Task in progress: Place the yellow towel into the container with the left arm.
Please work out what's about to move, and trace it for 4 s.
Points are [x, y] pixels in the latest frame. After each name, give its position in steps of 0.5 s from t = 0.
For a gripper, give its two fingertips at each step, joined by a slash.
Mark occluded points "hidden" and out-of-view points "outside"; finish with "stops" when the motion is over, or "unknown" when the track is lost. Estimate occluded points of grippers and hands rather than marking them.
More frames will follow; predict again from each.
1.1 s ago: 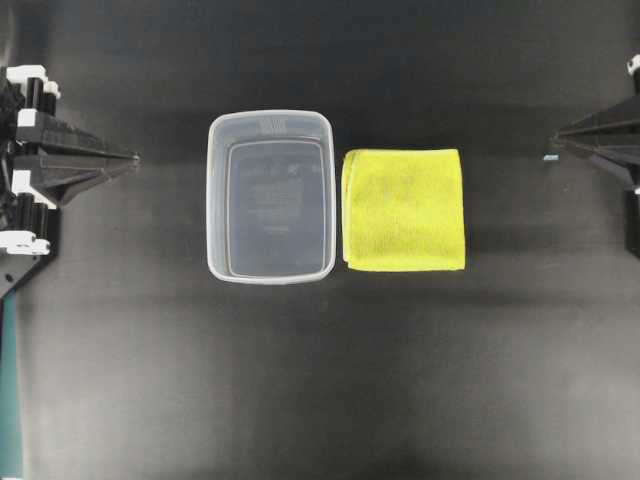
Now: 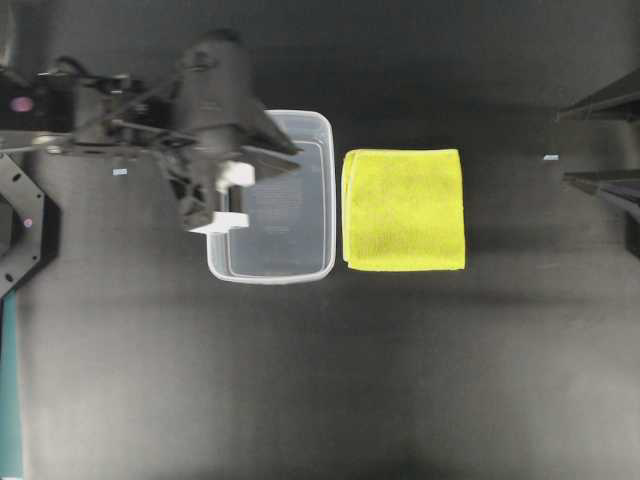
yellow towel: [404, 210] [404, 210] [404, 210] [405, 213] [431, 206] [325, 178] [265, 179] [274, 187] [277, 200]
left gripper: [301, 150]/[301, 167] [416, 103]/[415, 167] [415, 162]/[409, 230] [406, 201]/[405, 211] [436, 187]/[435, 195] [331, 152]/[330, 160] [270, 153]/[268, 161] [278, 155]/[275, 175] [283, 129]/[274, 208]
right gripper: [556, 116]/[563, 177] [576, 100]/[582, 165] [589, 100]/[598, 169] [596, 100]/[604, 170] [606, 98]/[622, 169] [613, 95]/[629, 167] stops

